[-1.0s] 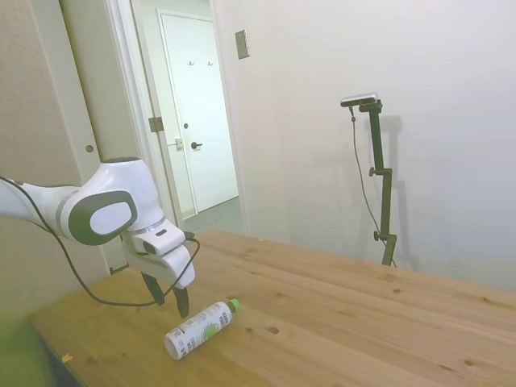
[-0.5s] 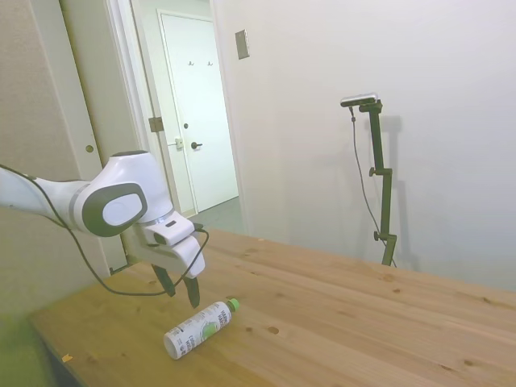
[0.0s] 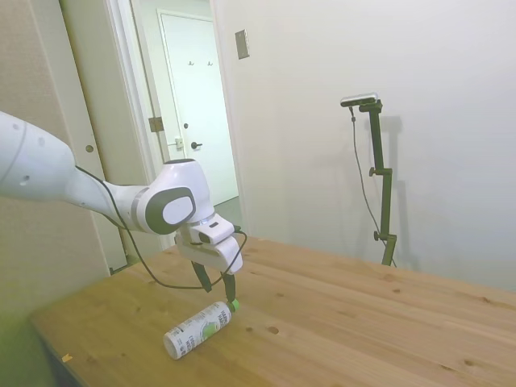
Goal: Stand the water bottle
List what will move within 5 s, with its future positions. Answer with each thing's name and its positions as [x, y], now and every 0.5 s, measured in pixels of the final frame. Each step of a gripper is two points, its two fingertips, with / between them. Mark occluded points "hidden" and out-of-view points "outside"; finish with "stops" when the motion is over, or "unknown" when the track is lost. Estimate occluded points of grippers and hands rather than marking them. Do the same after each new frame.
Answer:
white bottle with green cap: [201, 329] [199, 328] [200, 329] [199, 329] [198, 321] [216, 287] [248, 269] [274, 258] [289, 248] [304, 238] [305, 245]
gripper: [231, 297]/[210, 288] [237, 307]/[217, 299] [239, 314]/[220, 305] [237, 314]/[225, 307] [234, 310]/[228, 306] [253, 268]/[250, 265] [266, 244]/[264, 241] [299, 220]/[299, 217] [313, 208]/[314, 205] [307, 214]/[308, 211] [307, 222]/[309, 219]

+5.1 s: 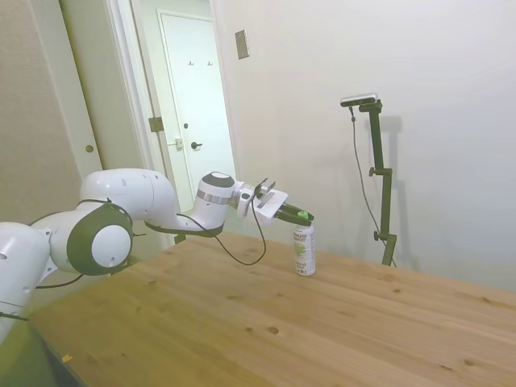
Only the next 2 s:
gripper: [307, 222]/[309, 219] [308, 222]/[311, 216] [300, 207]/[304, 198] [260, 205]/[259, 201] [213, 242]/[205, 236]

